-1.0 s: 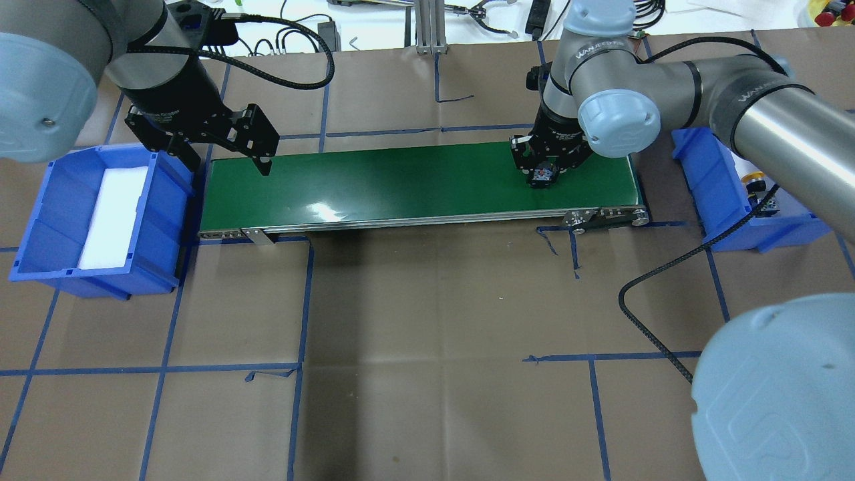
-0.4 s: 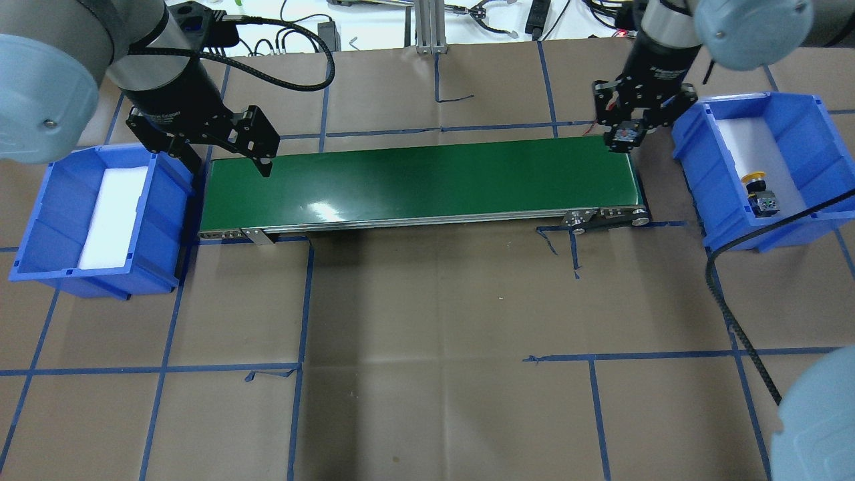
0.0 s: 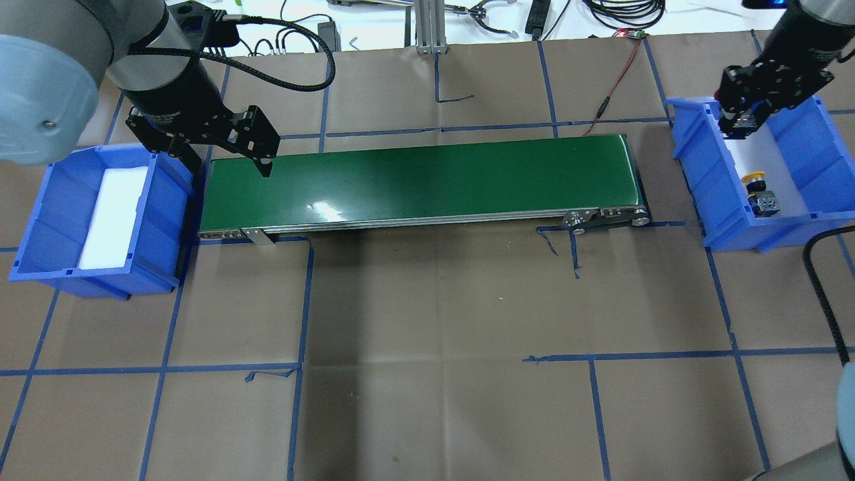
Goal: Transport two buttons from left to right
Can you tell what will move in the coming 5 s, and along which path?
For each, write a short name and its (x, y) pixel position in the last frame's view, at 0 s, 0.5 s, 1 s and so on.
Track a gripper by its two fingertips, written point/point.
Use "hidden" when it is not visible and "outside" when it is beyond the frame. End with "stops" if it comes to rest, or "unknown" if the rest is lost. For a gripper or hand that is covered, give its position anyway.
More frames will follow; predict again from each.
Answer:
red-capped push button: (736, 120) (780, 112) (783, 123) (764, 134) (747, 147) (741, 150) stops
robot's right gripper: (722, 128)/(747, 127) (782, 125)/(803, 121) (775, 138)/(796, 134) (751, 150)/(770, 145) (742, 161)/(760, 156) (729, 159)/(751, 154) (726, 149)/(766, 141) (758, 118)/(805, 107) (759, 85)/(819, 75) (654, 93)/(721, 91) (592, 141)/(662, 141)

